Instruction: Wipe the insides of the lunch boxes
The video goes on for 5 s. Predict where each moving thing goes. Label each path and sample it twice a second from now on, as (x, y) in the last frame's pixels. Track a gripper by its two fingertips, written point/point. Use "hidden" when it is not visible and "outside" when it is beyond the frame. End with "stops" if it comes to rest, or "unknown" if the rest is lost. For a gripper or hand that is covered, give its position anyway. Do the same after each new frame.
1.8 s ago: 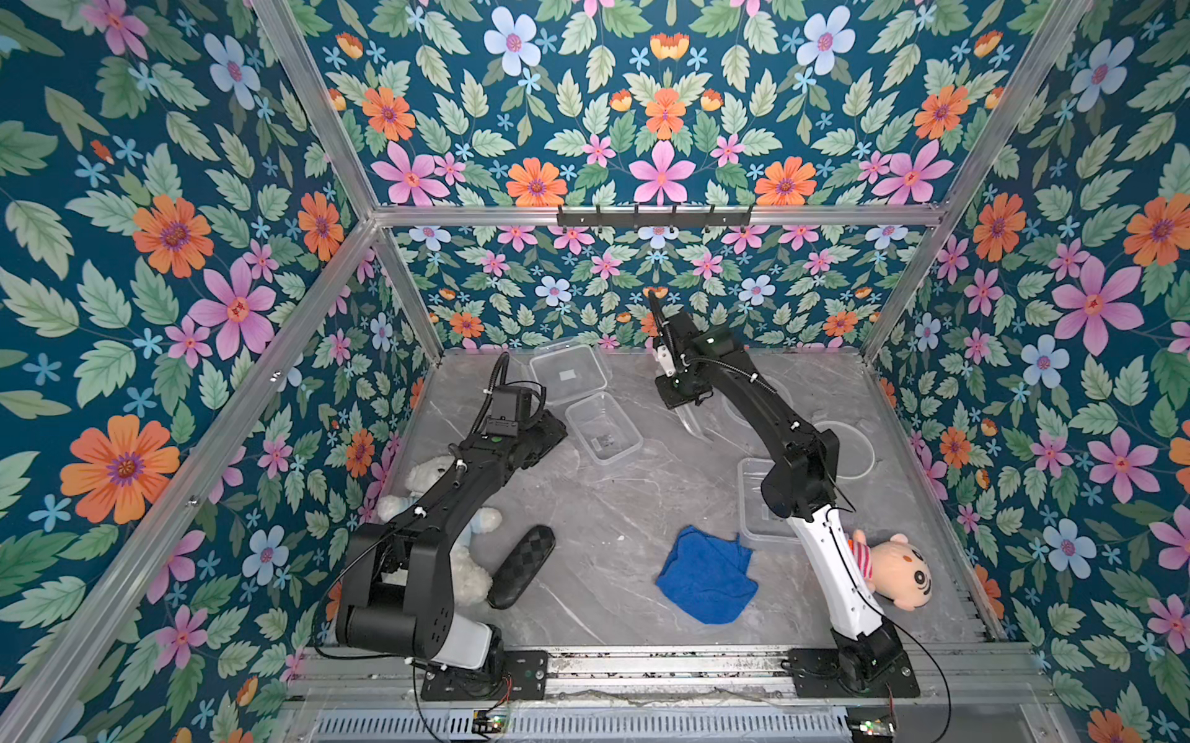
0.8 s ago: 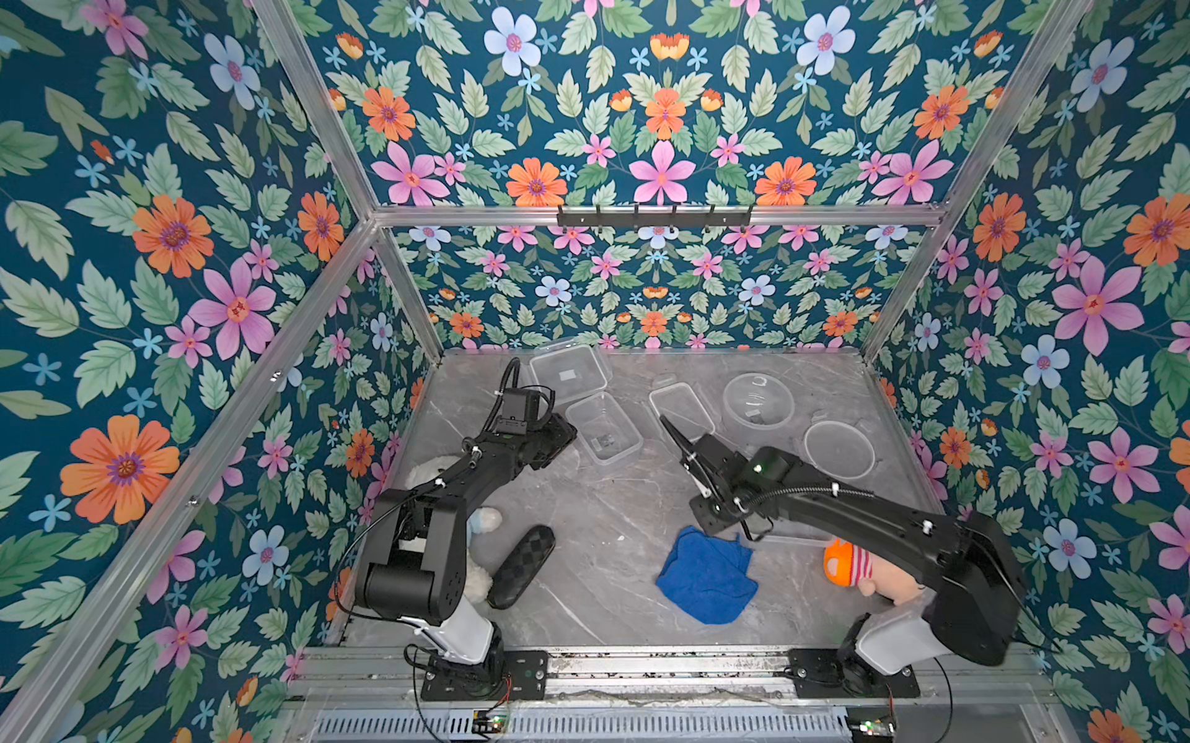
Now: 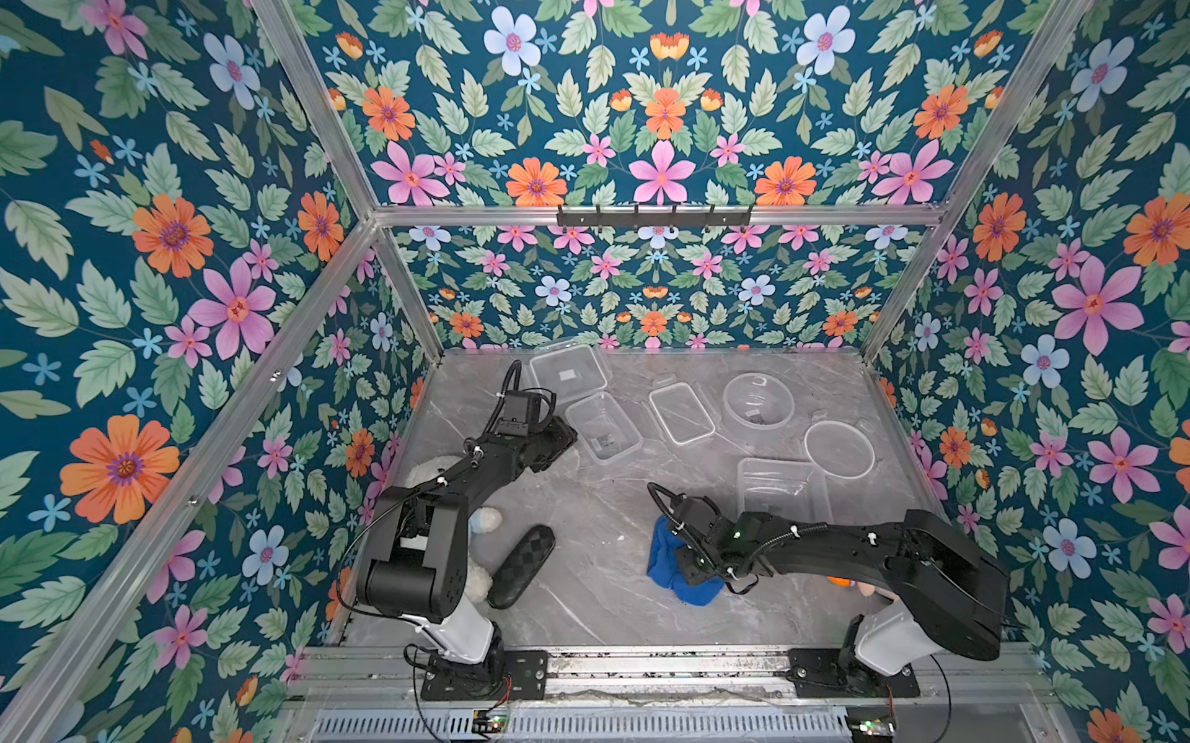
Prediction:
blue cloth: (686, 561) (645, 456) (616, 421) (635, 445) (650, 472) (658, 468) (659, 469) (661, 476) (653, 460) (656, 484) (679, 470)
small clear rectangular lunch box: (602, 429) (603, 429) (607, 429) (635, 449) (652, 469) (660, 472) (663, 469) (663, 469) (658, 469) (659, 473) (669, 463)
robot's left gripper: (559, 449)/(575, 434) (561, 446)/(577, 432) (576, 439)/(583, 432) (607, 443)/(609, 441) (625, 465)/(627, 464) (630, 463)/(632, 462) stops
robot's right gripper: (682, 570)/(698, 563) (642, 452)/(645, 451) (612, 413)/(614, 412) (638, 451)/(640, 450) (635, 472)/(637, 472) (673, 477)/(676, 476) (635, 459)/(637, 458) (663, 497)/(665, 496) (630, 450)/(632, 450) (644, 498)/(646, 498) (685, 475)/(687, 475)

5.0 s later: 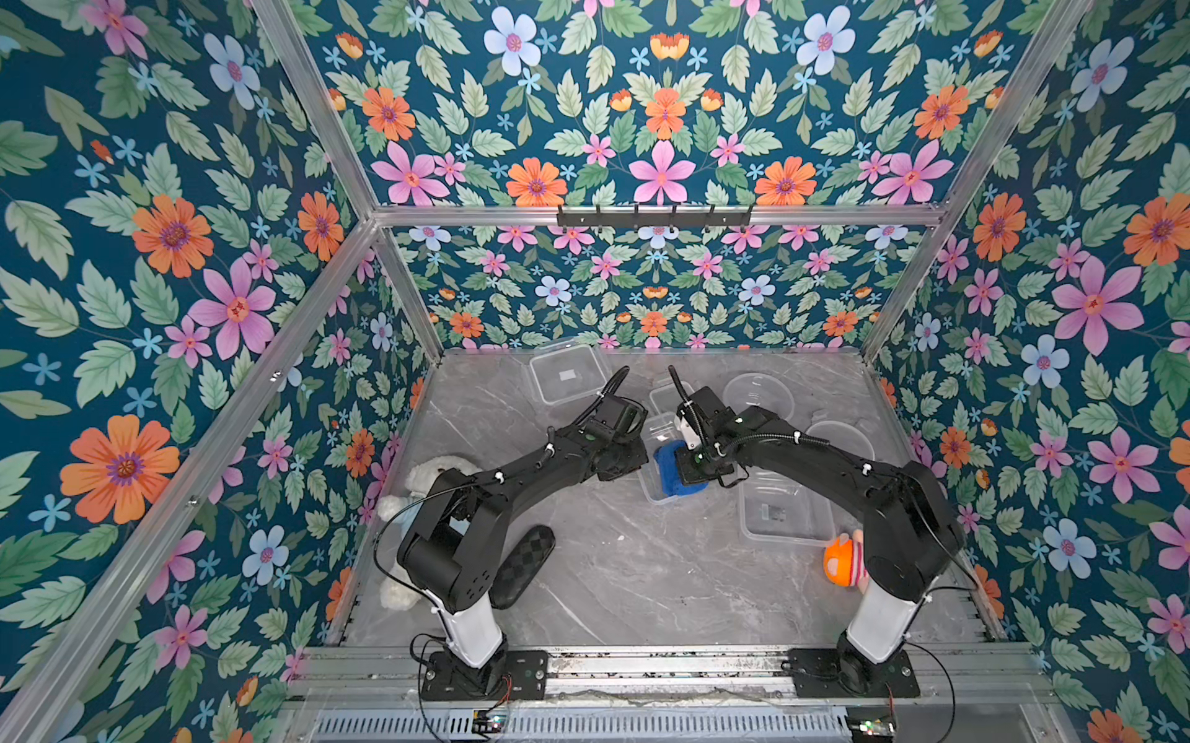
blue cloth: (679, 470) (656, 450) (667, 431) (672, 448) (678, 467) (681, 486) (668, 480) (656, 477) (672, 478) (665, 463) (675, 451)
robot's right gripper: (685, 475)/(687, 475) (639, 446)/(642, 446) (660, 424)/(662, 425) (649, 421)/(651, 421) (683, 475)/(685, 474) (652, 501)/(654, 501) (665, 463)/(667, 463) (651, 469)/(653, 469) (680, 493)/(683, 492) (662, 445)/(664, 445) (669, 427)/(671, 428)

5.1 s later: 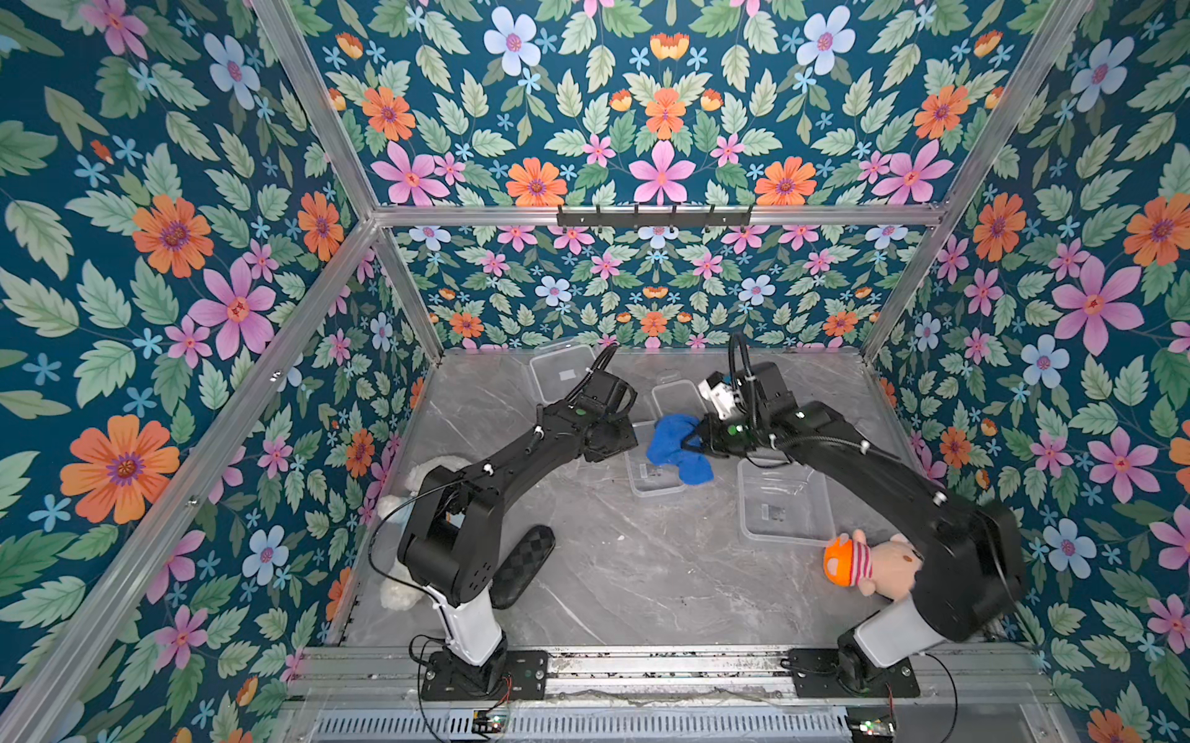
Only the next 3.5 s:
blue cloth: (679, 450) (708, 569) (712, 588) stops
robot's left gripper: (614, 448)/(633, 440) (583, 433)/(605, 422) (550, 449)/(589, 426) (509, 435)/(553, 422) (478, 429)/(521, 423) (463, 455)/(507, 447) (464, 459)/(508, 451) (472, 454)/(518, 450)
robot's right gripper: (682, 447)/(684, 447) (699, 586)/(721, 579) (709, 552)/(754, 537) (791, 469)/(846, 469) (803, 459)/(850, 468) (805, 458)/(850, 469) (803, 452)/(847, 461) (795, 455)/(840, 459)

